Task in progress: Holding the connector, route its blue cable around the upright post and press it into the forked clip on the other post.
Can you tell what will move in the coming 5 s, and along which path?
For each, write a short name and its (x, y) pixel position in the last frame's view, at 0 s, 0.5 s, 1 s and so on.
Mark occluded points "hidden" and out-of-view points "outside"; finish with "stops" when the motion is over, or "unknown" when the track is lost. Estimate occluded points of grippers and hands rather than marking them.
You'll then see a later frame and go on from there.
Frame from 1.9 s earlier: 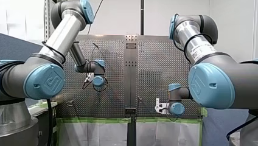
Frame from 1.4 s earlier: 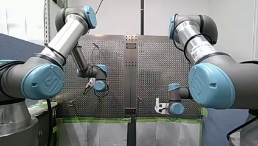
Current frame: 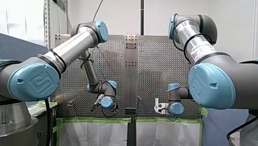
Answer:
robot's left gripper: (115, 108) (124, 110) (131, 109) (132, 108) (133, 108) (134, 111) (134, 110) (134, 109) (133, 109) (132, 109) (133, 104)
robot's right gripper: (166, 108) (166, 108) (166, 108) (163, 107) (161, 107) (159, 107) (158, 107) (159, 107) (160, 107) (163, 107) (165, 106)

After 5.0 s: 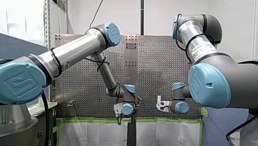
robot's left gripper: (133, 104) (133, 99) (135, 99) (133, 99) (133, 100) (133, 99) (133, 99) (132, 101) (135, 98) (136, 101) (139, 101)
robot's right gripper: (165, 106) (166, 105) (166, 104) (166, 103) (166, 102) (168, 98) stops

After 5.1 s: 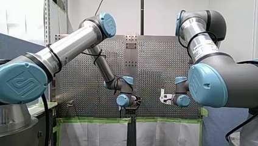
robot's left gripper: (140, 101) (140, 101) (139, 102) (139, 102) (137, 103) (138, 97) (138, 89) (134, 84) (130, 79) (124, 82) (117, 90)

